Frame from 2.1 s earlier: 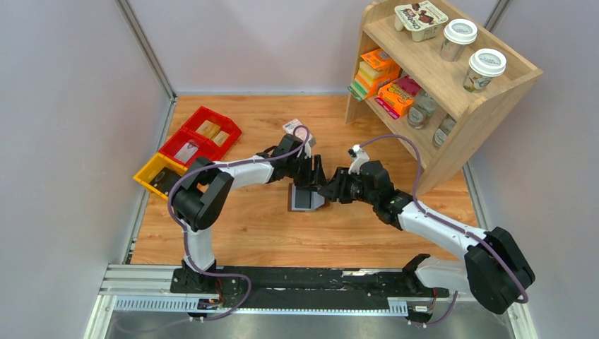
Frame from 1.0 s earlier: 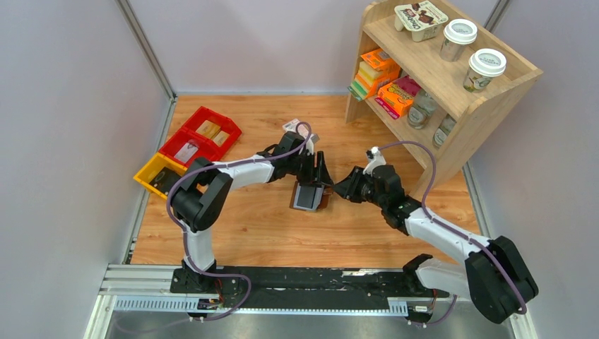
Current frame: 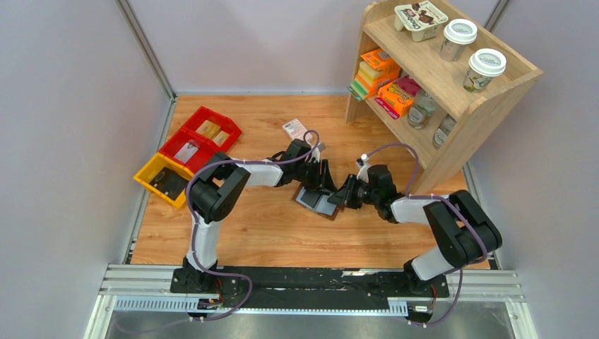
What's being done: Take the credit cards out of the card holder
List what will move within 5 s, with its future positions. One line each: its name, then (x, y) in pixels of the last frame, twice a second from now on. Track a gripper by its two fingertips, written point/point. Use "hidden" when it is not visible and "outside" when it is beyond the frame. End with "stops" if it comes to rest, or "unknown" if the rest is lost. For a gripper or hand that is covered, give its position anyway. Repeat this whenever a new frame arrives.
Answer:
brown card holder: (317, 201) (312, 203) (301, 204) (295, 205) (294, 205) (291, 204) stops
black credit card: (310, 198) (305, 205) (298, 210) (294, 212) (293, 212) (290, 211) stops
robot's left gripper: (330, 193)/(338, 192) (314, 189)/(323, 188) (288, 198)/(299, 198) (285, 204)/(295, 205) (282, 205)/(289, 206) (274, 192)/(283, 195) (279, 207)/(287, 209) (276, 205)/(283, 207) (270, 195)/(279, 198) stops
robot's right gripper: (328, 199)/(329, 199) (327, 201)/(327, 201) (313, 193)/(313, 193) (302, 198)/(303, 198) (303, 206)/(307, 206) (300, 206)/(305, 206) (295, 198)/(301, 197) (300, 211)/(305, 210) (293, 200)/(299, 199) (293, 184)/(307, 178) (298, 190)/(301, 188)

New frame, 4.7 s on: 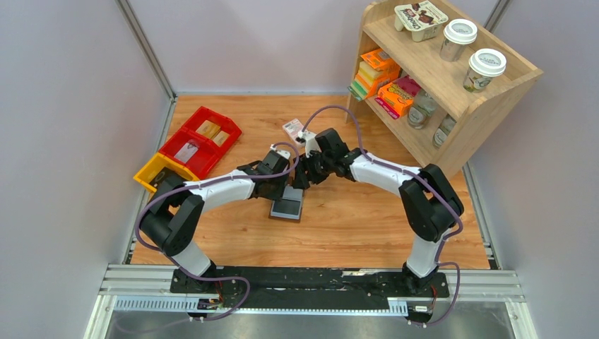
brown card holder: (288, 201) (293, 203) (299, 202) (301, 200) stops
black credit card: (286, 208) (290, 209) (294, 207) (296, 203) stops
robot's left gripper: (271, 193)/(280, 196) (276, 186)/(285, 189) (281, 183)/(292, 184) (284, 203)/(293, 202) (288, 200)/(292, 200) (286, 200)/(290, 201) (287, 200)/(291, 200) (287, 200)/(292, 200) (287, 200)/(287, 200) stops
robot's right gripper: (294, 186)/(305, 180) (306, 195)/(306, 195) (319, 203)/(319, 203) (317, 204)/(317, 204) (314, 201)/(321, 203) (303, 181)/(318, 182) (304, 185)/(307, 185) (305, 192)/(311, 193) (301, 194)/(304, 194) (299, 192)/(300, 192) (296, 190)/(297, 190)

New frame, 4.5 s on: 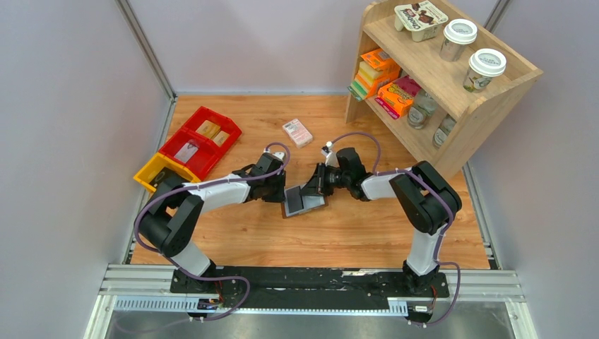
black credit card: (294, 200) (295, 200) (295, 199) (300, 198) (303, 198) (303, 199) (303, 198) (303, 196) (305, 196) stops
robot's left gripper: (285, 200)/(285, 200) (284, 200)/(284, 200) (283, 200)/(283, 200) (289, 196)/(289, 196) (291, 195)/(291, 195) (291, 196)/(291, 196) (296, 200)/(296, 200) stops
robot's right gripper: (299, 192)/(300, 192) (296, 190)/(297, 190) (298, 191)/(298, 191) (307, 192)/(307, 192) (310, 192)/(310, 192) (309, 194)/(309, 194) (309, 192)/(309, 192) (308, 189)/(309, 189) (312, 188)/(312, 188) (315, 189)/(315, 189) (317, 189)/(317, 189)

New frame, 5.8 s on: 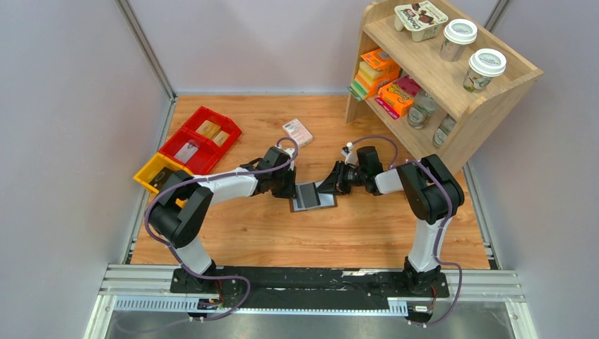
black credit card: (309, 195) (307, 195) (306, 195) (313, 193) (314, 193) (314, 193) (314, 193) (315, 193) (321, 191) (324, 191) (328, 188)
robot's left gripper: (297, 197)/(297, 197) (297, 197)/(297, 197) (298, 197)/(298, 197) (298, 197)/(298, 197) (295, 198)/(296, 198) (305, 190)/(308, 191) (308, 195)/(308, 195) (308, 195)/(308, 195) (305, 194)/(305, 194) (296, 179)/(305, 183) (310, 183)/(321, 197)
robot's right gripper: (318, 188)/(319, 190) (314, 189)/(316, 190) (313, 190)/(313, 190) (320, 187)/(320, 187) (321, 187)/(321, 187) (321, 187)/(321, 187) (320, 188)/(320, 188) (318, 188)/(318, 188) (324, 186)/(324, 186) (328, 187)/(328, 187) (330, 185)/(330, 185)

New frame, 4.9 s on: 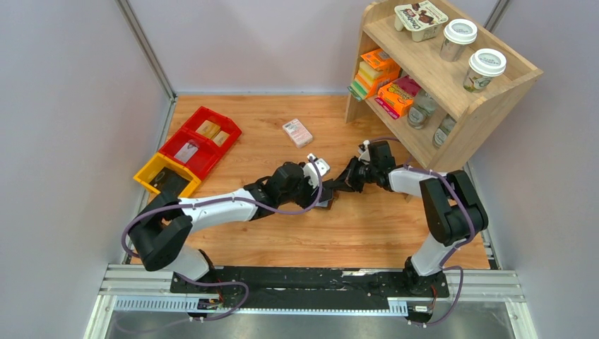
black credit card: (328, 188) hidden hidden hidden hidden hidden (174, 184) stops
robot's left gripper: (309, 183)/(320, 196) (323, 187)/(331, 203) (324, 187)/(324, 187) (312, 183)/(312, 183) (252, 171)/(252, 171) (184, 178)/(184, 178) (175, 175)/(175, 175) (171, 170)/(171, 170) (158, 175)/(165, 169) (179, 160)/(187, 154) (274, 172)/(281, 172)
robot's right gripper: (330, 185)/(330, 185) (331, 182)/(331, 182) (331, 178)/(331, 178) (325, 166)/(331, 174) (314, 171)/(322, 177) (307, 182)/(317, 186) (307, 184)/(317, 187) (308, 185)/(320, 187) (311, 184)/(323, 187) (311, 184)/(323, 186) (317, 193)/(324, 194)

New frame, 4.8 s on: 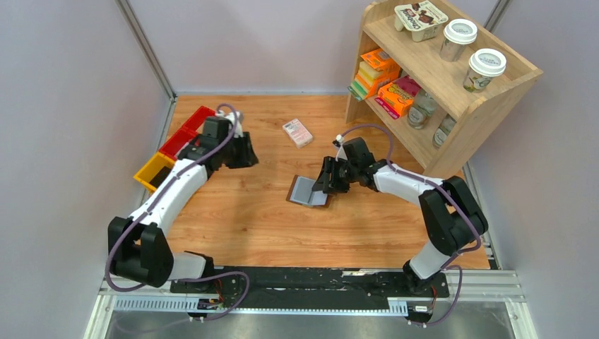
brown card holder: (309, 192) (315, 192) (318, 192) (319, 193) (319, 194) (313, 198) (302, 203) stops
robot's left gripper: (248, 161)/(256, 160) (290, 189)/(296, 189) (292, 196)/(297, 196) (293, 196)/(297, 196) (291, 194)/(295, 194) (291, 192)/(295, 193) (291, 199)/(295, 200) (284, 206)/(292, 206) (282, 198)/(292, 195) (283, 205)/(291, 200) (284, 204)/(291, 198)
robot's right gripper: (314, 188)/(323, 190) (323, 192)/(328, 192) (319, 176)/(330, 175) (316, 189)/(330, 184) (313, 198)/(326, 192) (315, 200)/(316, 199) (304, 205)/(304, 205) stops

